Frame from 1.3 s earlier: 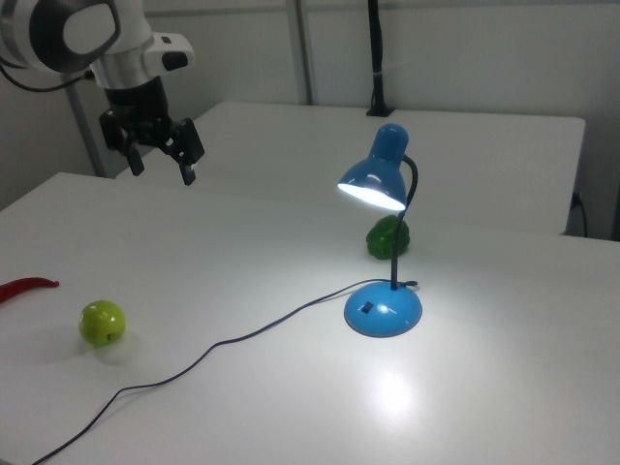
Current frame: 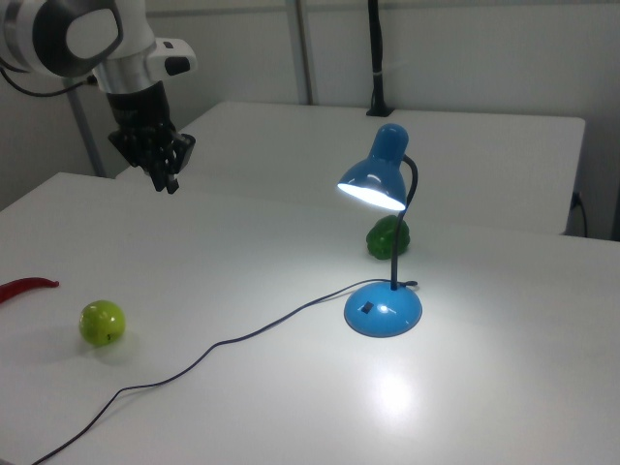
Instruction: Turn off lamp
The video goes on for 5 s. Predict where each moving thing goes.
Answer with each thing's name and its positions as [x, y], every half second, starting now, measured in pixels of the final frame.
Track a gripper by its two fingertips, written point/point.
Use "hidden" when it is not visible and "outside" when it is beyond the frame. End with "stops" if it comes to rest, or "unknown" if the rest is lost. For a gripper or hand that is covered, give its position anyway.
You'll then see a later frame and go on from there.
black robot gripper: [160, 190]/[172, 192] [178, 212]/[186, 213] [208, 238]/[213, 239] [253, 269]/[257, 270] [294, 294]/[298, 295] [324, 301]/[328, 302] [354, 308]/[358, 309] [365, 310]/[368, 310] stops

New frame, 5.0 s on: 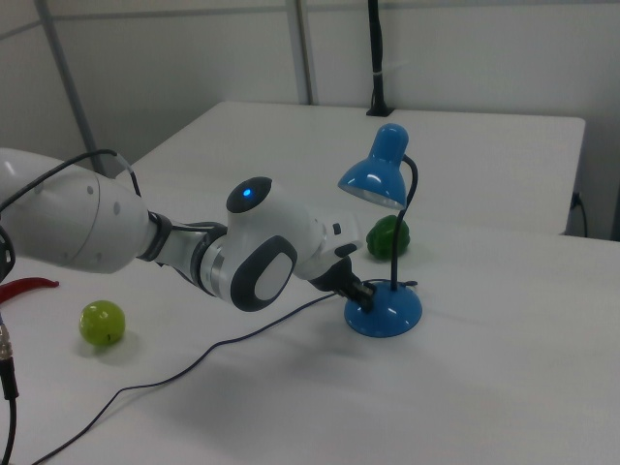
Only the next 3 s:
black robot gripper: [365, 309]/[369, 309] [357, 315]/[362, 317] [322, 296]/[333, 301] [254, 244]/[277, 256] [186, 192]/[221, 210] [143, 171]/[188, 189] [129, 186]/[181, 194]

